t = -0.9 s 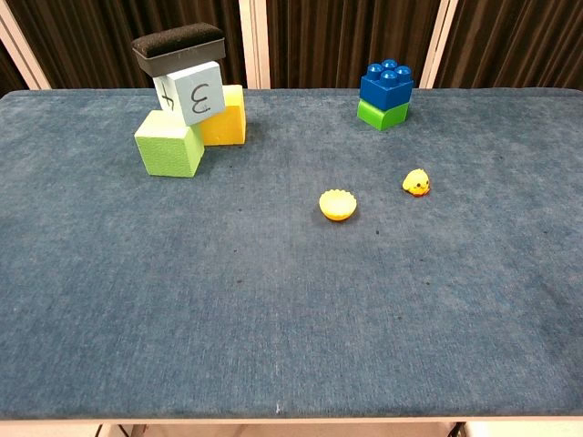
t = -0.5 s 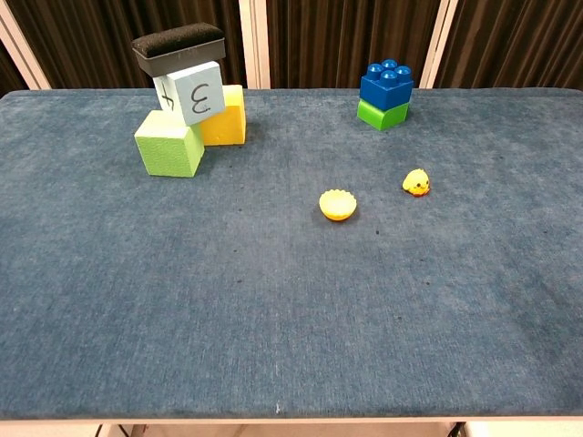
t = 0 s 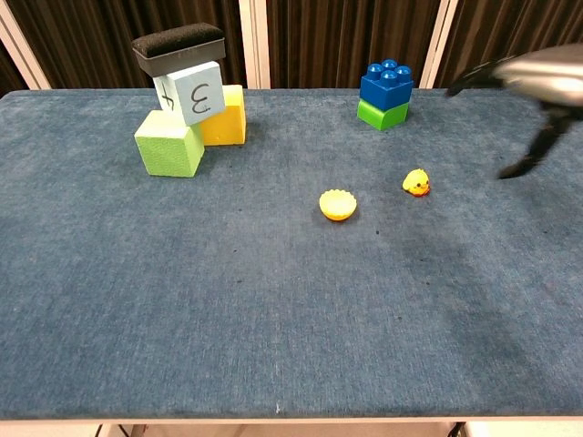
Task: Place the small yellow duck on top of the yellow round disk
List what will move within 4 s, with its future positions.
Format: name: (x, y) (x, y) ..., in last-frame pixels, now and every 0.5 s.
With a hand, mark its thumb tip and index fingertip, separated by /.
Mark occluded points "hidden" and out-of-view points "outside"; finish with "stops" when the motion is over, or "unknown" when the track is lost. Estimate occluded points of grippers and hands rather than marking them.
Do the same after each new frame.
small yellow duck: (416, 183) (416, 182) (416, 177) (412, 166) (366, 168) (338, 176) (343, 190) (339, 198) (339, 198)
silver robot hand with black fingers: (500, 176)/(448, 94) (436, 190)/(415, 163) (415, 188)/(403, 174) (410, 177)/(400, 162) (364, 180)/(352, 164) (336, 189)/(323, 172) (341, 203)/(327, 187) (351, 183)/(315, 150) (556, 104)/(513, 8)

